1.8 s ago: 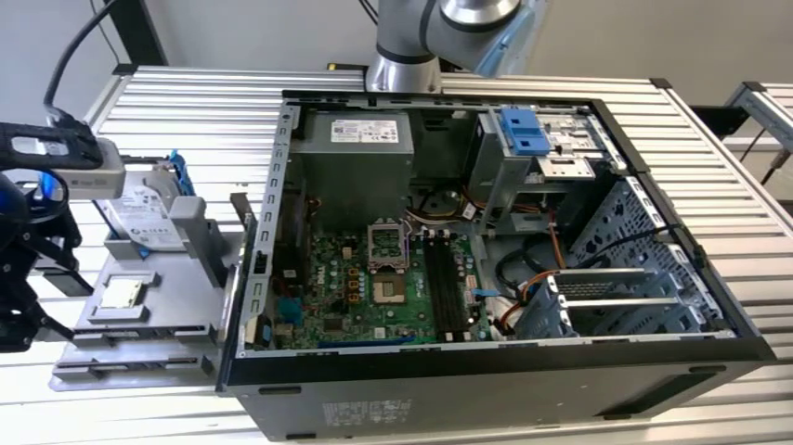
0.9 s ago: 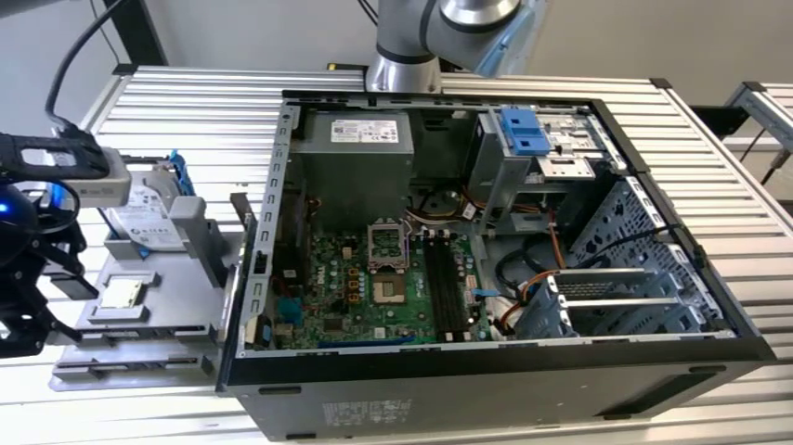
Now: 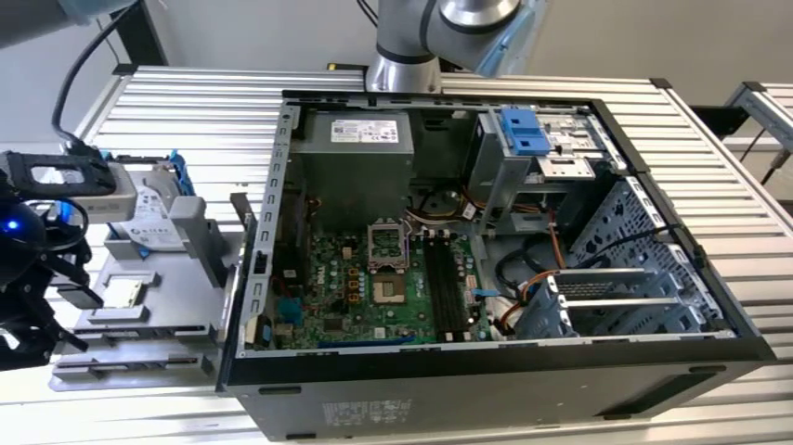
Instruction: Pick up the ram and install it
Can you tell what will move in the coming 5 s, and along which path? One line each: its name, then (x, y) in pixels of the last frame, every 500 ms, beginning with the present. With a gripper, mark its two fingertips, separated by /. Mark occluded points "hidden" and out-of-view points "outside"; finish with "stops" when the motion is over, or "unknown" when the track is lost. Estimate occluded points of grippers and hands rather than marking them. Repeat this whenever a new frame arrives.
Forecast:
black robot gripper: (87, 349)/(102, 305) (92, 357)/(106, 314) (97, 365)/(110, 321) (102, 369)/(115, 326) (106, 373)/(119, 331) (111, 376)/(123, 335) (116, 380)/(128, 339) (121, 383)/(133, 344) (125, 385)/(136, 345) (128, 377)/(135, 353) (131, 368)/(133, 359)

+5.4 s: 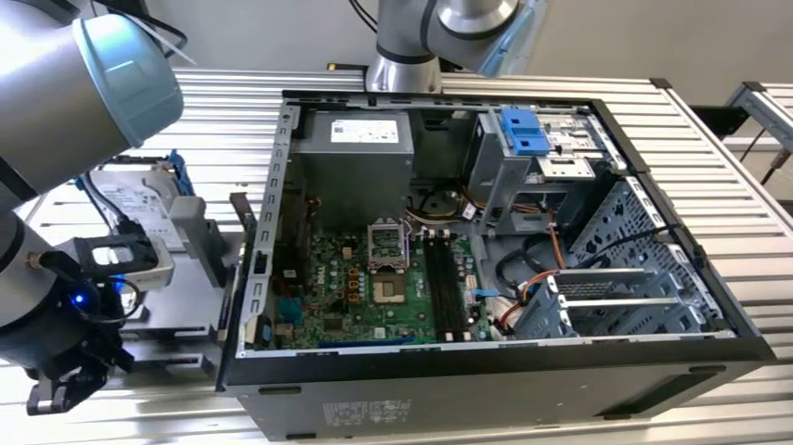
blue RAM stick: (134, 367) (121, 354) (109, 341) (95, 329) (80, 314) (65, 300) (50, 286) (45, 274) (55, 267) (65, 260) (75, 253)
black robot gripper: (131, 366)/(133, 361) (120, 353)/(121, 348) (107, 340)/(109, 335) (94, 328)/(95, 323) (78, 313)/(80, 308) (62, 298)/(64, 293) (46, 283)/(48, 278) (40, 272)/(42, 267) (50, 264)/(52, 259) (60, 257)/(62, 252) (69, 250)/(72, 245)

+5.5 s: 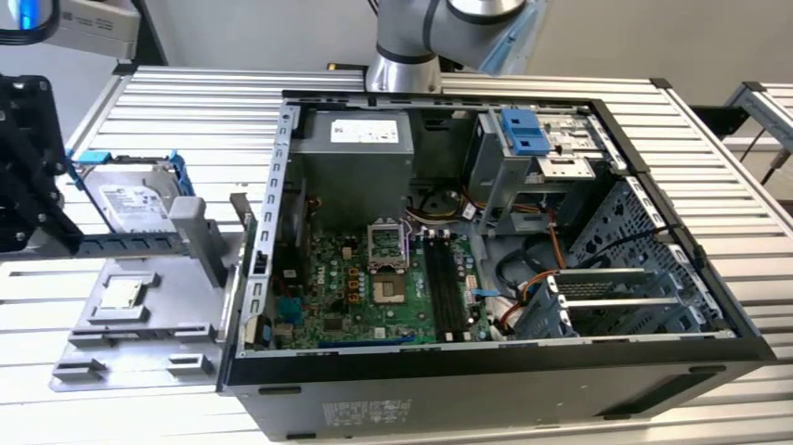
blue RAM stick: (85, 246) (116, 245) (141, 245) (160, 245) (193, 244) (230, 242) (259, 241) (294, 241) (326, 239) (361, 238) (398, 237)
black robot gripper: (79, 242)/(82, 237) (110, 242)/(113, 237) (136, 241)/(138, 236) (154, 241)/(156, 236) (189, 240)/(192, 235) (227, 238)/(229, 233) (255, 237)/(256, 232) (292, 237)/(292, 232) (324, 236)/(324, 231) (360, 234)/(360, 229) (397, 233)/(396, 228)

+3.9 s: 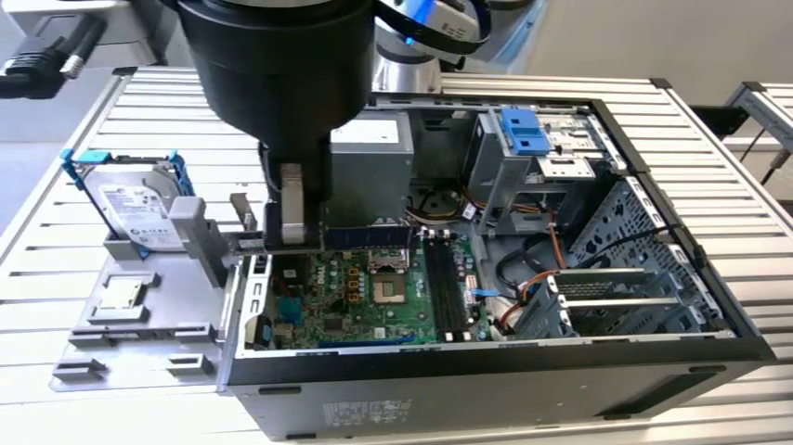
blue RAM stick: (318, 240) (354, 238) (390, 237) (428, 236) (468, 235) (503, 234) (534, 234) (524, 212) (514, 191) (504, 169) (497, 150)
black robot gripper: (317, 236)/(317, 231) (353, 235)/(353, 230) (389, 233)/(389, 228) (426, 232)/(425, 227) (467, 231)/(466, 227) (502, 231)/(500, 226) (533, 230)/(530, 225) (523, 208)/(521, 203) (513, 186)/(511, 181) (503, 163)/(502, 160) (496, 144)/(494, 140)

